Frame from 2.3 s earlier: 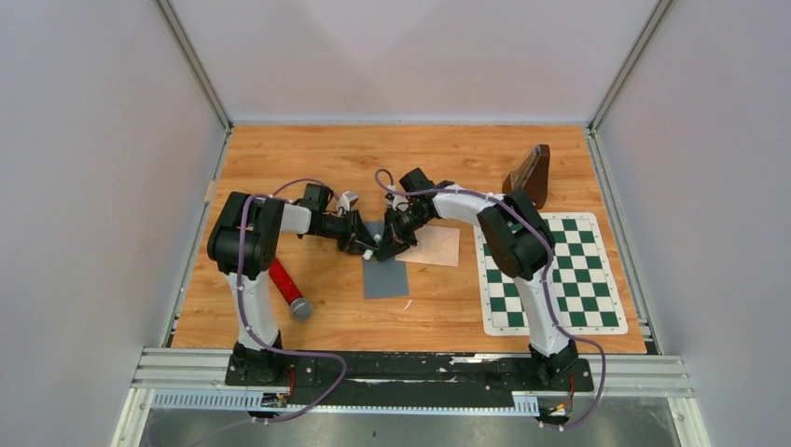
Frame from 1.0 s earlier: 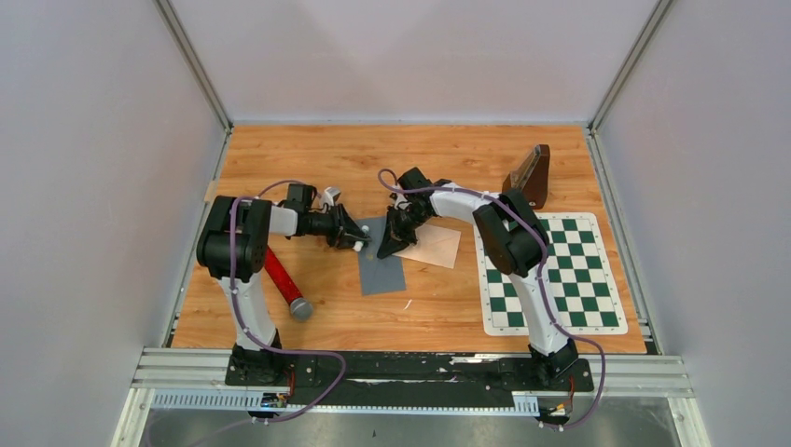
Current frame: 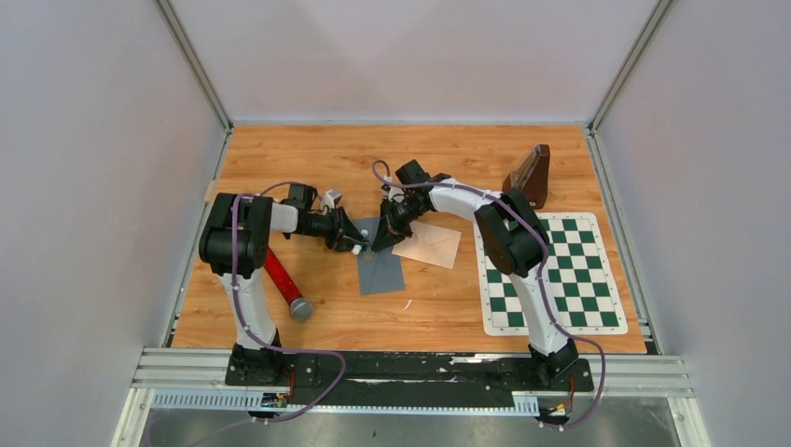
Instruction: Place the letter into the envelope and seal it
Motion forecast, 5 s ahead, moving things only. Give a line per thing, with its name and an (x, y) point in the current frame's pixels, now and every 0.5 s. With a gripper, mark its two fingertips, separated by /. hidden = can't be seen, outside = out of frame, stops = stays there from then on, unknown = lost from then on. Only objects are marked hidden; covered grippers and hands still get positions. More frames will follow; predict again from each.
green and white glue stick: (360, 242) (359, 236) (359, 231) (358, 225) (355, 225) (346, 195) (337, 165) (330, 140) (335, 177) (346, 218) (351, 232)
robot's left gripper: (367, 247)/(369, 244) (367, 247)/(369, 244) (367, 246)/(369, 243) (366, 228)/(368, 226) (362, 229)/(364, 227) (353, 202)/(355, 202) (331, 135)/(335, 135) (337, 140)/(341, 142) (338, 170)/(342, 172) (354, 227)/(356, 225) (357, 235)/(360, 233)
robot's right gripper: (373, 249)/(374, 250) (375, 255)/(376, 255) (375, 255)/(376, 256) (375, 255)/(375, 255) (375, 255)/(375, 255) (374, 229)/(375, 229) (414, 134)/(428, 126) (387, 145)/(397, 136) (386, 161)/(389, 158) (374, 226)/(374, 226) (370, 243)/(370, 243)

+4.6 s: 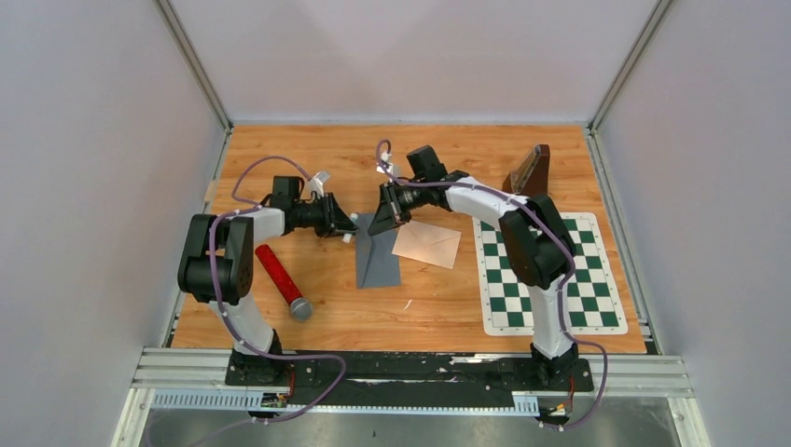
green and white glue stick: (350, 228) (351, 233) (354, 233) (358, 233) (362, 241) (367, 252) (367, 252) (371, 245) stops
robot's left gripper: (356, 231)/(358, 229) (357, 237)/(360, 235) (361, 237)/(364, 235) (362, 236)/(365, 234) (373, 250)/(375, 249) (373, 255)/(376, 253) (372, 255)/(375, 253) (378, 246)/(380, 244) (378, 251)/(381, 249) stops
robot's right gripper: (370, 232)/(370, 232) (370, 244)/(370, 244) (370, 244)/(371, 245) (376, 250)/(376, 250) stops

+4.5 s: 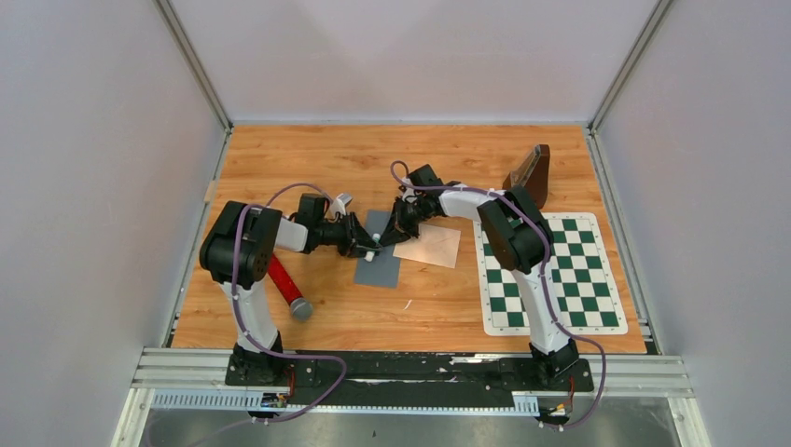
green and white glue stick: (373, 247) (373, 247) (373, 247) (373, 247) (360, 163) (330, 129) (338, 133) (340, 135) (345, 137) (347, 145) (367, 170)
robot's left gripper: (379, 252)/(381, 250) (380, 252)/(382, 250) (380, 252)/(382, 250) (380, 251)/(382, 249) (375, 153)/(378, 154) (333, 129)/(338, 127) (347, 136)/(351, 134) (347, 135)/(351, 134) (353, 137)/(356, 136) (352, 145)/(355, 143) (337, 157)/(356, 166)
robot's right gripper: (380, 245)/(381, 245) (380, 248)/(381, 248) (382, 245)/(383, 246) (392, 225)/(393, 225) (417, 140)/(424, 139) (367, 146)/(386, 133) (337, 153)/(356, 142) (338, 157)/(356, 148) (341, 156)/(352, 151) (346, 163)/(349, 162) (374, 170)/(377, 167)

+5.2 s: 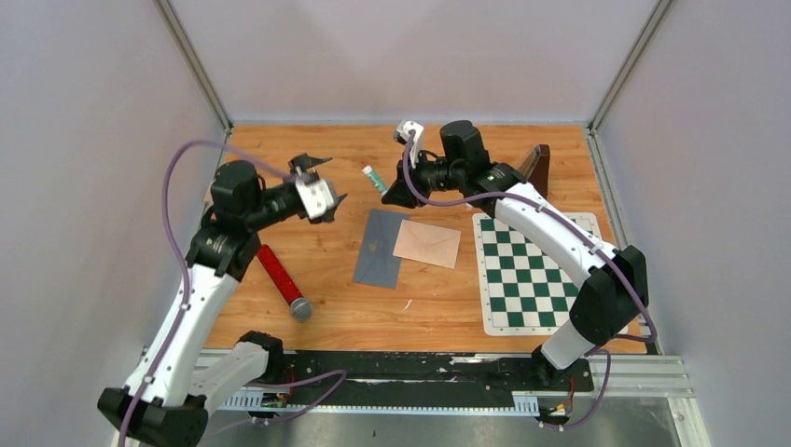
green and white glue stick: (377, 182) (381, 185) (385, 189) (366, 147) (367, 108) (373, 100) (373, 99) (375, 104) (378, 109) (375, 103) (370, 104)
robot's left gripper: (332, 160)/(346, 192) (375, 188)/(366, 212) (381, 187)/(378, 193) (377, 139)/(379, 143) (388, 107)/(390, 107) (385, 98)/(386, 98) (385, 99)/(386, 98) (379, 100)/(386, 99) (379, 103)/(383, 104) (381, 103)/(381, 103) (366, 95)/(366, 95)
robot's right gripper: (383, 200)/(385, 196) (380, 206)/(381, 203) (381, 209)/(383, 206) (414, 169)/(429, 153) (388, 147)/(399, 134) (369, 137)/(377, 128) (364, 119)/(369, 117) (368, 121)/(371, 119) (372, 131)/(375, 129) (374, 127)/(379, 125) (398, 124)/(415, 113)

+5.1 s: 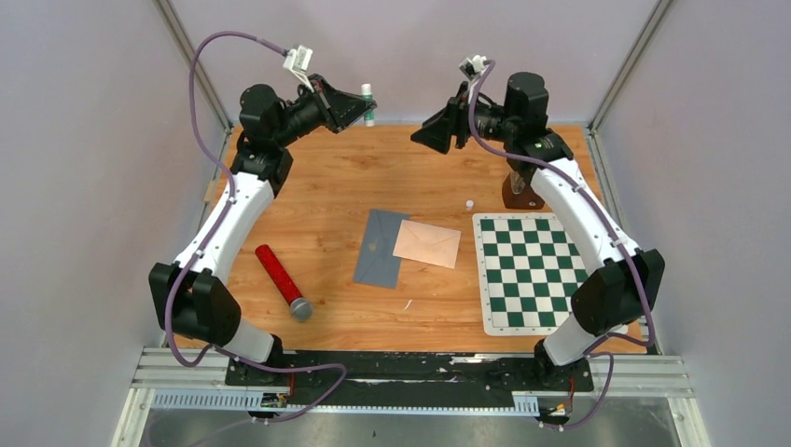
green and white glue stick: (368, 105) (374, 115) (375, 118) (375, 116) (370, 102) (361, 108) (358, 115) (365, 121) (366, 120) (366, 118) (362, 109)
robot's left gripper: (374, 101)/(374, 101) (382, 114)/(382, 114) (380, 113)/(380, 113) (380, 112)/(380, 112) (369, 92)/(369, 92) (349, 99)/(349, 99) (366, 112)/(366, 112) stops
robot's right gripper: (409, 138)/(419, 126) (374, 156)/(374, 144) (369, 145)/(370, 138) (369, 139)/(370, 133) (370, 116)/(374, 114) (362, 124)/(383, 110) (387, 153)/(392, 135) (365, 143)/(365, 127) (362, 141)/(362, 128) (360, 138)/(361, 126) (360, 137)/(361, 134)

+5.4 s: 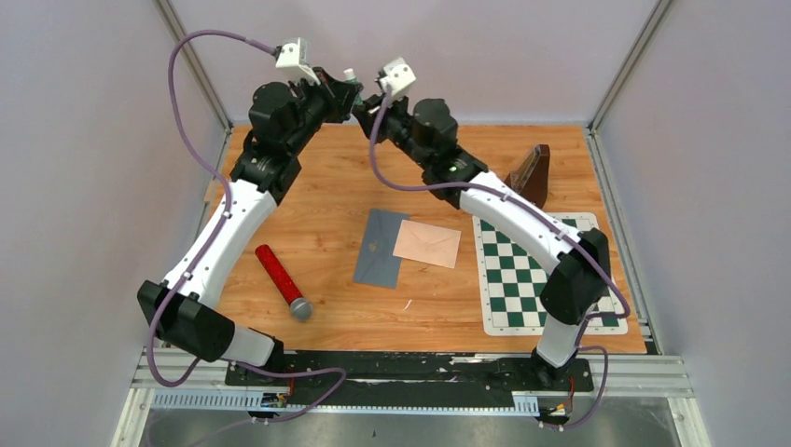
green and white glue stick: (353, 89) (350, 107) (374, 116) (374, 115) (373, 119) (371, 134) (368, 150) (365, 165) (364, 180) (363, 195) (363, 196)
robot's left gripper: (354, 83)/(354, 83) (353, 102)/(353, 102) (378, 111)/(378, 111) (380, 109)/(380, 109) (380, 109)/(380, 109) (366, 78)/(366, 78) (357, 123)/(357, 123) (373, 171)/(373, 171) (369, 193)/(369, 193) stops
robot's right gripper: (357, 104)/(363, 100) (379, 122)/(398, 108) (377, 155)/(377, 141) (367, 151)/(367, 140) (366, 139)/(367, 135) (365, 102)/(371, 99) (407, 167)/(424, 154) (440, 195)/(456, 184) (459, 208)/(474, 198) (466, 206)/(477, 199) (466, 207)/(473, 202)

